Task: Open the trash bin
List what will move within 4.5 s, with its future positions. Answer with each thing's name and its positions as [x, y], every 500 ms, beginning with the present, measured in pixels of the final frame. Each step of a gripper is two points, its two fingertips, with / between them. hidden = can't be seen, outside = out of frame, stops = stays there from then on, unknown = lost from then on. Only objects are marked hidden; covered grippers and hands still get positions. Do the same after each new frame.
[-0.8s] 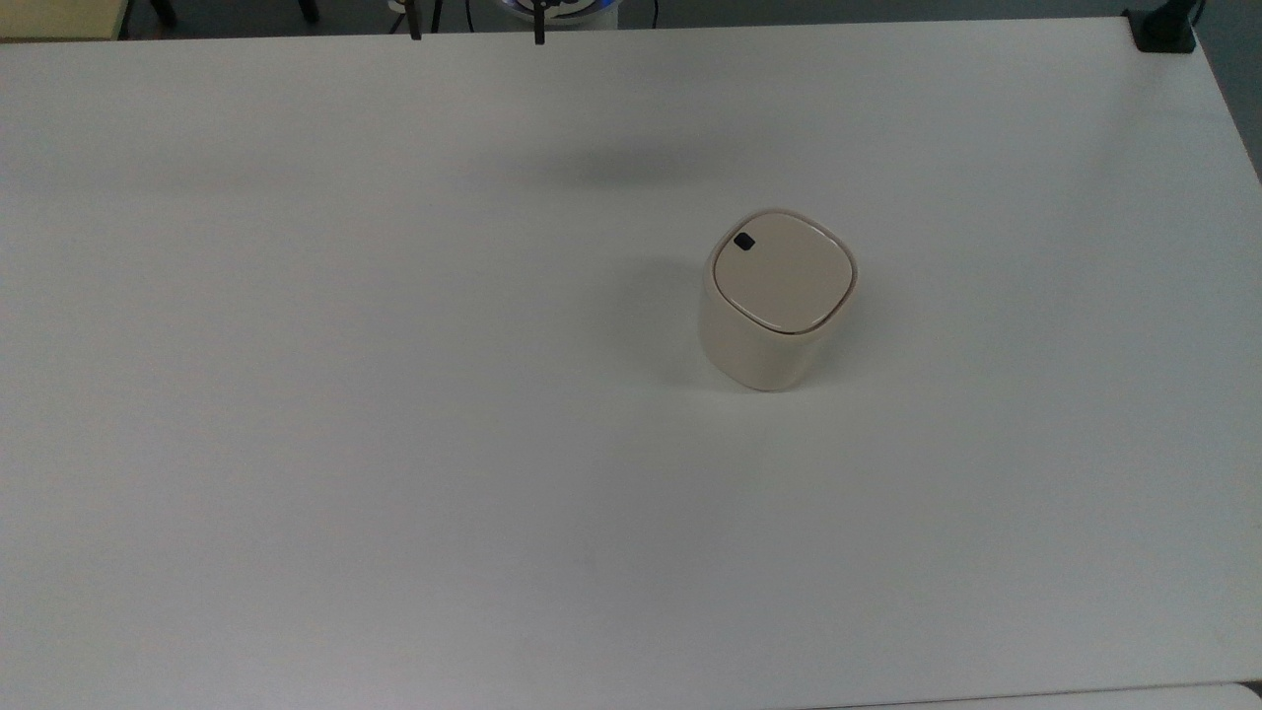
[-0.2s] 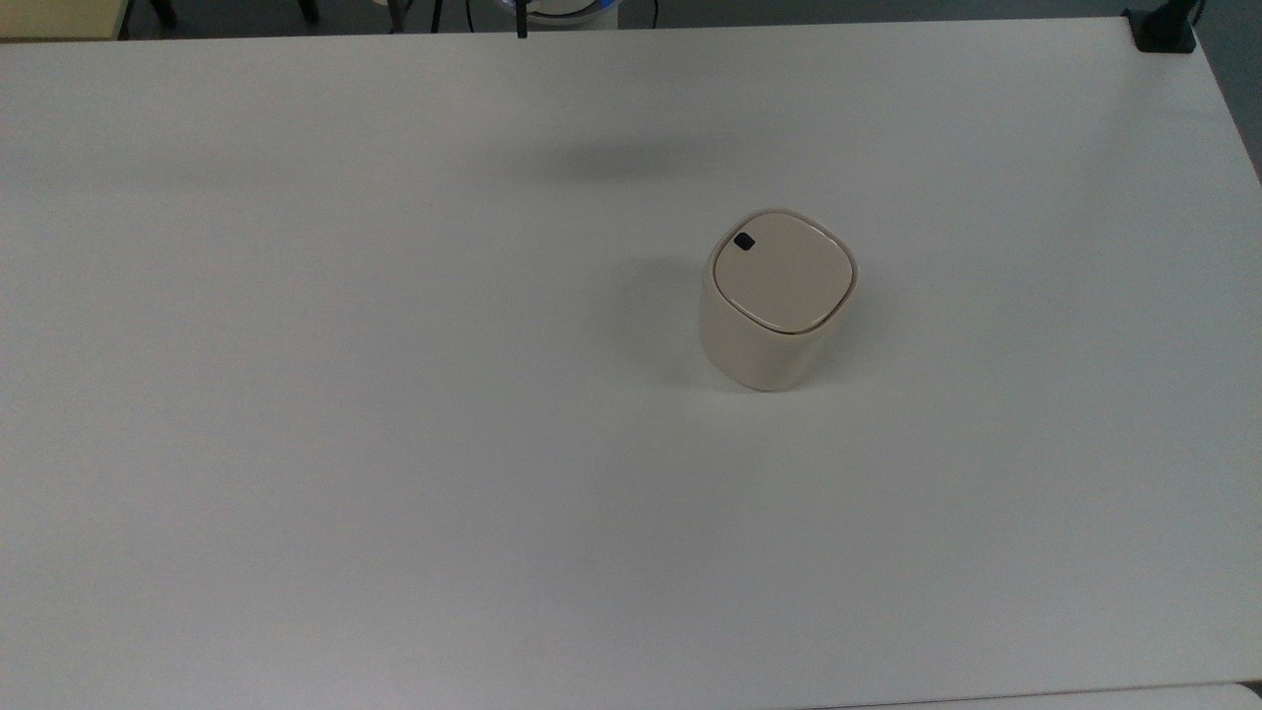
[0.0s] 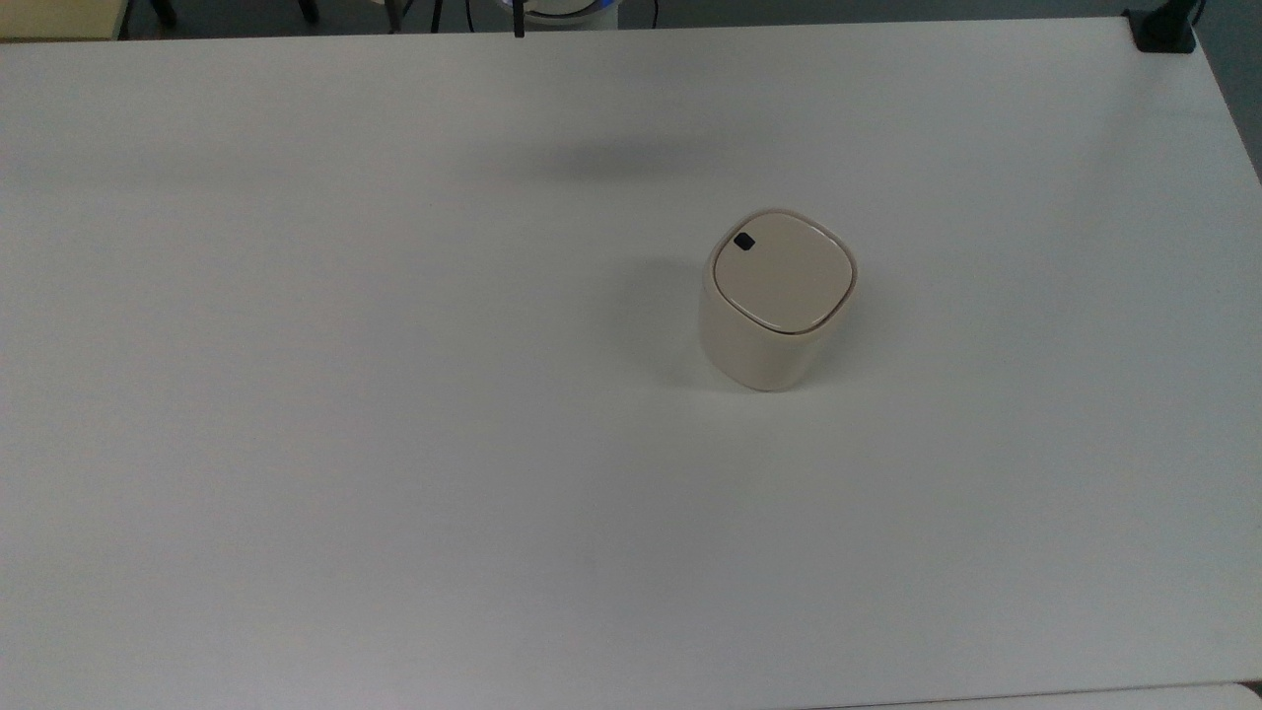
gripper: [399, 22]/[513, 29] [429, 34]/[486, 38] [476, 48]/[477, 48] [594, 110]/[595, 110] [711, 192]/[712, 192] [754, 252]/[756, 251] [756, 254]/[758, 254] [757, 256]/[758, 255] [677, 173]/[683, 172] [528, 72]/[536, 72]

